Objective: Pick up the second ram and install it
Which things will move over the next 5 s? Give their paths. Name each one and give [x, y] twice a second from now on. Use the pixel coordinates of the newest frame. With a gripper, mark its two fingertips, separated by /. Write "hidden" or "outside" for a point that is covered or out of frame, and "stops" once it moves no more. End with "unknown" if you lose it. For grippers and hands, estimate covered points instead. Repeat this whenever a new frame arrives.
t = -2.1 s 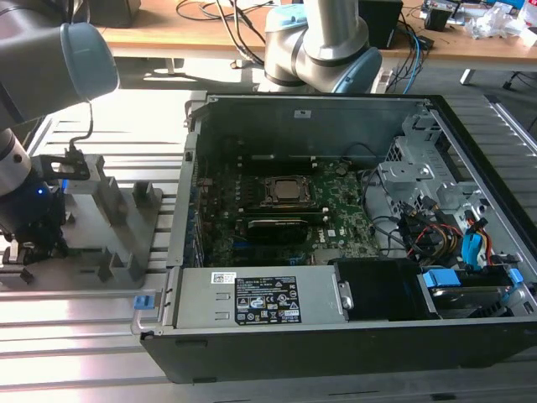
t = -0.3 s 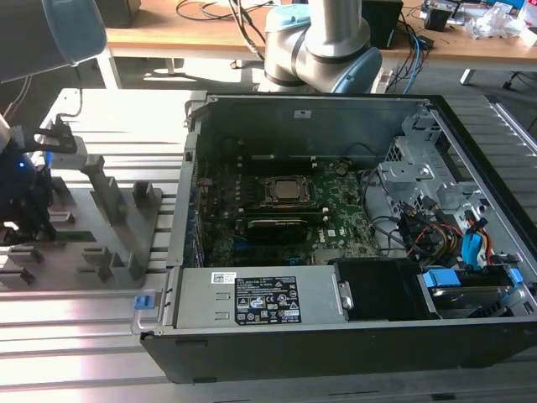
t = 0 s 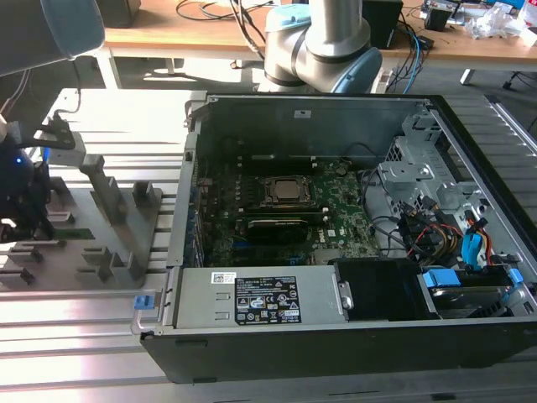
green RAM stick: [42, 234] [38, 228] [34, 223] [29, 215] [22, 206] [16, 197] [9, 186] [4, 177] [2, 167] [0, 158] [0, 148]
gripper: [42, 254]/[41, 257] [38, 249]/[36, 251] [34, 244]/[33, 247] [28, 237]/[27, 240] [20, 227]/[18, 230] [14, 221]/[13, 223] [6, 211]/[5, 213] outside outside outside outside

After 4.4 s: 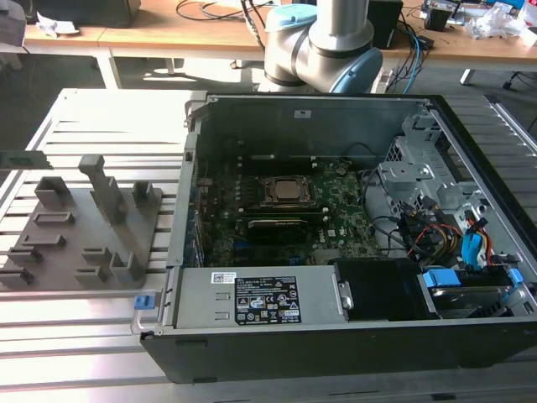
green RAM stick: [0, 160] [0, 150] [0, 141] [9, 137] [24, 137] [39, 138] [61, 138] [86, 138] [111, 138] [137, 139] [160, 139]
gripper: outside outside outside outside outside [28, 162]/[27, 165] [59, 161]/[57, 164] [84, 161]/[83, 164] [109, 160]/[108, 163] [130, 160]/[129, 163] [155, 159]/[155, 162]

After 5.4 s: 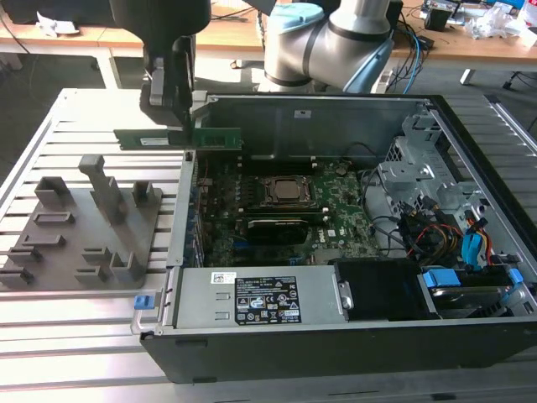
green RAM stick: [179, 139] [202, 139] [216, 139] [235, 139] [249, 139] [251, 139] [254, 135] [258, 130] [264, 125] [270, 120] [276, 114]
gripper: [174, 159]/[173, 162] [196, 159]/[196, 161] [212, 158]/[212, 161] [230, 158]/[230, 161] [246, 157]/[246, 160] [248, 157]/[248, 160] [248, 154]/[248, 157] [254, 147]/[254, 150] [261, 146]/[261, 149] [266, 138]/[266, 141] [271, 129]/[271, 131]

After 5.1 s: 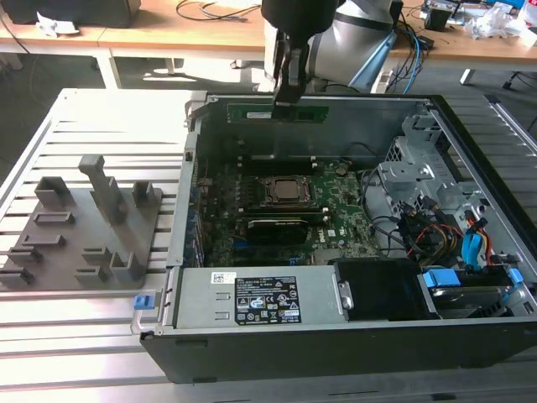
green RAM stick: [278, 113] [287, 119] [297, 125] [307, 130] [314, 132] [317, 134] [319, 136] [321, 139] stops
gripper: [273, 128]/[273, 130] [280, 131]/[280, 133] [293, 137]/[293, 139] [303, 142]/[303, 144] [311, 145]/[311, 147] [318, 147]/[318, 149] [320, 149]/[320, 151] stops

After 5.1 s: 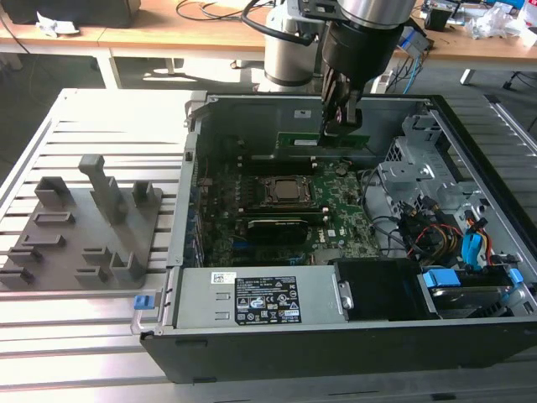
green RAM stick: [322, 140] [322, 144] [321, 148] [320, 150] [319, 154] [318, 157] [317, 161] [316, 164] [312, 168] [304, 171] [297, 174]
gripper: [320, 154]/[320, 156] [320, 155]/[320, 157] [319, 160]/[319, 162] [318, 163]/[318, 165] [318, 166]/[318, 168] [317, 168]/[318, 170] [317, 170]/[317, 172] [316, 175]/[316, 178] [315, 179]/[315, 181] [314, 184]/[314, 186] [307, 187]/[307, 189]

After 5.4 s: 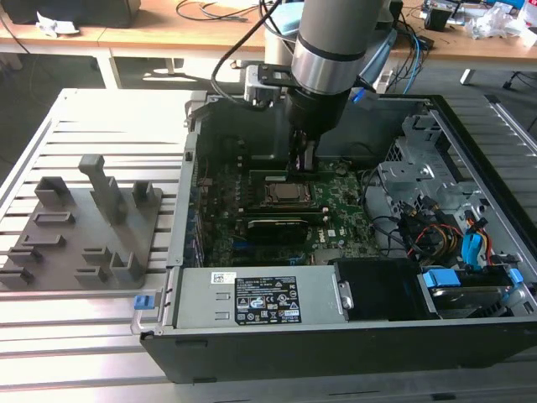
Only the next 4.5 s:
green RAM stick: [290, 177] [289, 181] [288, 185] [287, 189] [286, 192] [285, 197] [284, 203] stops
gripper: [289, 189]/[289, 192] [288, 192]/[289, 194] [288, 196]/[288, 198] [286, 200]/[286, 202] [285, 203]/[285, 205] [284, 211]/[284, 213] [284, 215]/[284, 217] stops

